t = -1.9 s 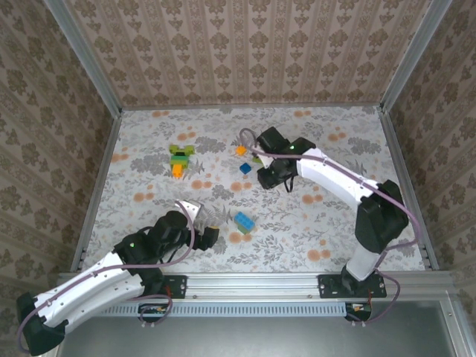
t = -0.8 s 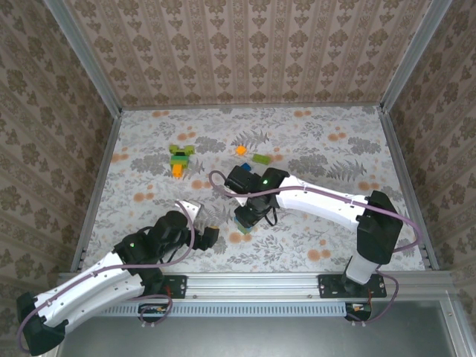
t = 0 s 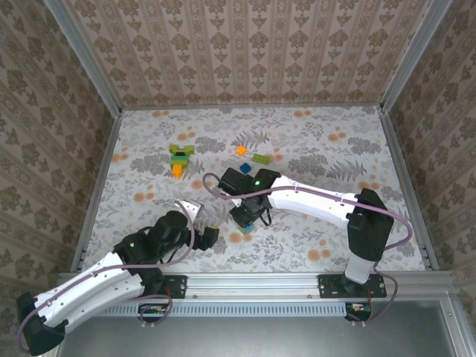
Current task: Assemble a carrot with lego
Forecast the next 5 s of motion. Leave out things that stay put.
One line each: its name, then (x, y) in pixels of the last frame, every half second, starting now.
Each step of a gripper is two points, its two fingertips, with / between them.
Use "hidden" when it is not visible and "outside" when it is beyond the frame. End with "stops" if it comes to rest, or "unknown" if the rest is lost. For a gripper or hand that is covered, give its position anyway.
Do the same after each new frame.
robot's right gripper: (242, 220)/(248, 215) (241, 221)/(247, 215) (241, 222)/(247, 216) (240, 222)/(247, 217) (240, 223)/(247, 218) (240, 223)/(247, 219) (240, 222)/(246, 217) (242, 224)/(249, 214) (241, 227)/(249, 216) (239, 223)/(249, 209) (252, 168)/(267, 156)

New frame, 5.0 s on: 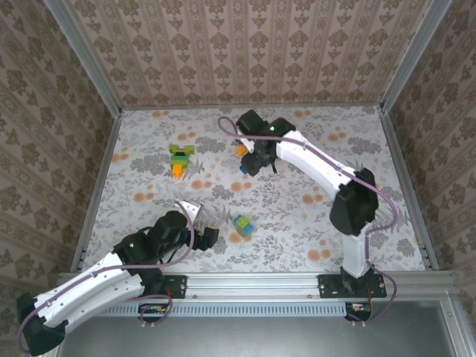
long lime green brick: hidden (261, 159) (262, 158) (261, 160) (260, 177) (259, 199) (253, 212) (245, 223) (243, 221) stops
robot's right gripper: (252, 169)/(267, 157) (258, 163)/(270, 151) (257, 163)/(268, 152) (259, 162)/(264, 157) (269, 174)/(275, 171) (258, 199)/(264, 195) (245, 217)/(251, 213) (242, 222)/(247, 218) stops

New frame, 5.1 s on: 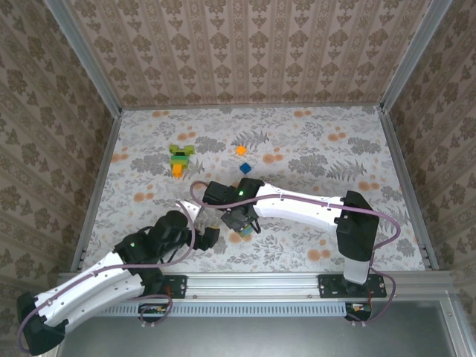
robot's left gripper: (192, 216)/(216, 228) (192, 216)/(216, 228) (192, 216)/(216, 228) (192, 216)/(216, 228) (192, 216)/(216, 228) (193, 216)/(216, 228) (201, 220)/(221, 236) (205, 218)/(224, 236) stops
robot's right gripper: (239, 223)/(244, 219) (240, 224)/(244, 220) (239, 225)/(244, 218) (242, 229)/(246, 218) (241, 234)/(245, 219) (239, 232)/(244, 213) (254, 188)/(268, 174) (242, 170)/(255, 158) (243, 167)/(255, 156) (238, 172)/(251, 163) (240, 172)/(248, 167)

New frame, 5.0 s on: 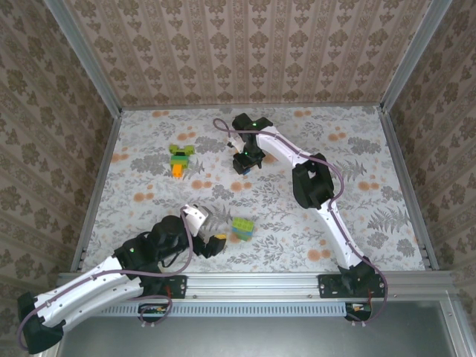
small dark blue brick: (245, 170) (248, 172) hidden hidden hidden hidden hidden hidden hidden hidden (271, 203)
robot's left gripper: (205, 217)/(225, 235) (216, 225)/(233, 246) (222, 215)/(239, 238) (225, 210)/(242, 233) (233, 212)/(247, 236) (238, 215)/(249, 239) (239, 219)/(247, 238) (238, 218)/(246, 238) (239, 220)/(244, 238) (238, 217)/(243, 237) (242, 217)/(245, 235)
robot's right gripper: (240, 172)/(248, 167) (244, 172)/(250, 170) (256, 175)/(262, 172) (259, 175)/(266, 172) (262, 181)/(269, 178) (268, 187)/(274, 184) (267, 190)/(273, 187) (265, 192)/(271, 190) (266, 200)/(272, 197) stops

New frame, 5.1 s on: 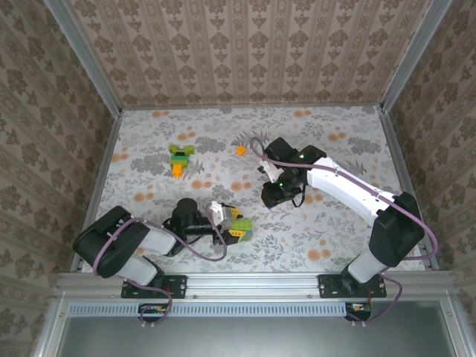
small dark blue brick: (271, 203) (269, 212) (267, 221) (259, 221) (258, 221) (261, 222) (266, 224) (263, 223) stops
robot's left gripper: (242, 217)/(245, 233) (243, 220)/(245, 229) (246, 224)/(247, 233) (247, 225)/(248, 234) (248, 224)/(248, 233) stops
robot's right gripper: (267, 203)/(274, 201) (265, 209)/(272, 207) (265, 220)/(272, 218) (254, 221)/(262, 220) (253, 220)/(260, 219) (254, 220)/(261, 220) (261, 222)/(269, 221) (257, 223)/(265, 222) stops

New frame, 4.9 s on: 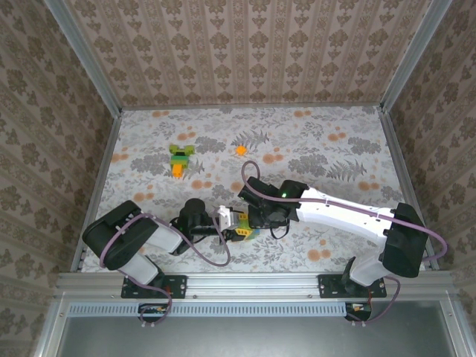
small dark blue brick: (260, 223) (260, 223) hidden hidden hidden hidden hidden hidden (260, 217) (260, 216) (260, 213)
robot's left gripper: (250, 222)/(251, 231) (250, 222)/(251, 231) (251, 222)/(251, 230) (251, 221)/(252, 230) (251, 221)/(252, 230) (251, 221)/(252, 230) (249, 220)/(251, 233) (244, 214)/(248, 241) (241, 215)/(246, 242) (234, 215)/(242, 240) (232, 216)/(242, 241)
robot's right gripper: (255, 223)/(263, 223) (256, 223)/(263, 223) (257, 222)/(265, 222) (259, 223)/(267, 222) (256, 224)/(267, 223) (253, 225)/(271, 223) (261, 221)/(280, 218) (273, 230)/(291, 227) (274, 230)/(291, 228) (273, 225)/(290, 223) (276, 219)/(293, 218)

